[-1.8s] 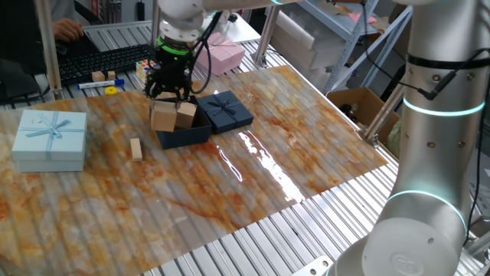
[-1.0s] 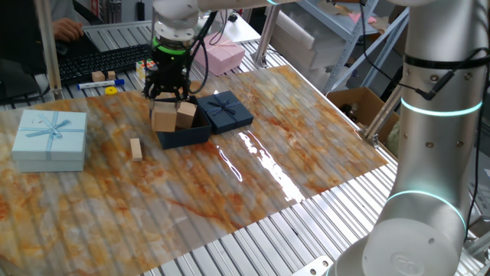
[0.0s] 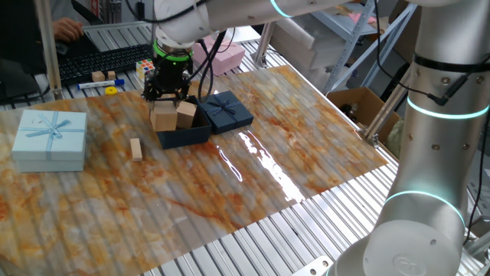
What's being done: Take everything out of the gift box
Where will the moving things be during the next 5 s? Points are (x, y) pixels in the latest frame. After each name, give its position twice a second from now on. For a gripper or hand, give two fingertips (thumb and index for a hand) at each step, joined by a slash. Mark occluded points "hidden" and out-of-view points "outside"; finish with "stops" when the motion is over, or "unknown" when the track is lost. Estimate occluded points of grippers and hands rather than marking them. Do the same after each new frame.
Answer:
wooden cube: (165, 116) (162, 118) (161, 128) (156, 136) (155, 142) (153, 149) (151, 153) (154, 157) (158, 161) stops
gripper: (153, 109)/(172, 108) (152, 111)/(171, 111) (150, 119)/(170, 120) (145, 130)/(165, 131) (143, 137)/(164, 138) (142, 142)/(162, 142) (139, 147)/(159, 147) (144, 150)/(163, 149) (147, 154)/(167, 154) (145, 153)/(167, 155) (141, 148)/(176, 151)

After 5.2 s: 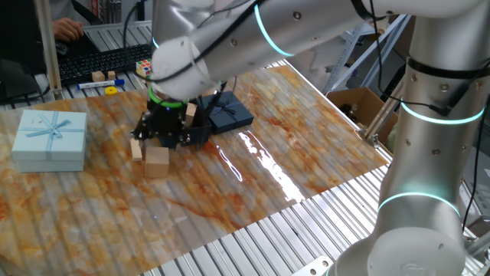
gripper: (142, 145)/(174, 148) (146, 133)/(175, 135) (151, 117)/(180, 120) (157, 105)/(184, 109) (158, 104)/(185, 108) (161, 105)/(187, 109) (165, 109)/(181, 112) (172, 109)/(173, 109) (173, 111)/(173, 111) (173, 112)/(173, 112) (172, 105)/(178, 107)

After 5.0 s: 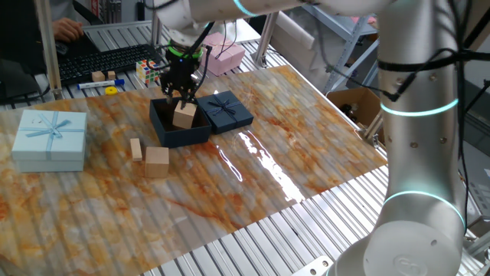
gripper: (171, 105)/(179, 108) (168, 99)/(188, 107) (163, 96)/(192, 106) (163, 97)/(192, 107) (164, 98)/(193, 108) (165, 102)/(194, 112) (165, 105)/(194, 114) (164, 107)/(193, 116) (166, 108)/(193, 116) (169, 110)/(188, 116) (170, 111)/(187, 116)

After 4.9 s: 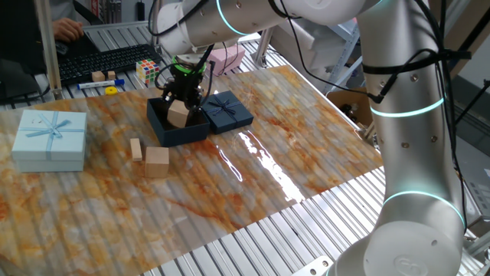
wooden cube: (179, 113) (180, 112) (175, 108) (169, 102) (163, 97) (155, 99) (149, 100) (144, 102) (136, 106) (133, 110) (131, 113)
gripper: (170, 111)/(187, 116) (171, 109)/(188, 114) (168, 108)/(187, 111) (161, 103)/(181, 106) (152, 95)/(172, 98) (140, 97)/(161, 100) (141, 97)/(161, 101) (131, 102)/(152, 106) (126, 105)/(146, 109) (123, 108)/(143, 113) (122, 112)/(141, 117)

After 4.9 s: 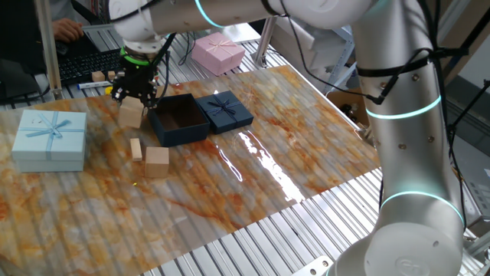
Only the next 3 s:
human hand: (81, 26)/(82, 35) (81, 26)/(82, 35) (81, 26)/(82, 35) (81, 26)/(82, 35) (81, 26)/(82, 35) (84, 30)/(82, 38) (119, 31)/(118, 41)
gripper: (122, 110)/(142, 115) (121, 114)/(140, 118) (121, 117)/(140, 121) (122, 119)/(141, 122) (118, 117)/(142, 122) (117, 102)/(152, 107) (122, 105)/(157, 107)

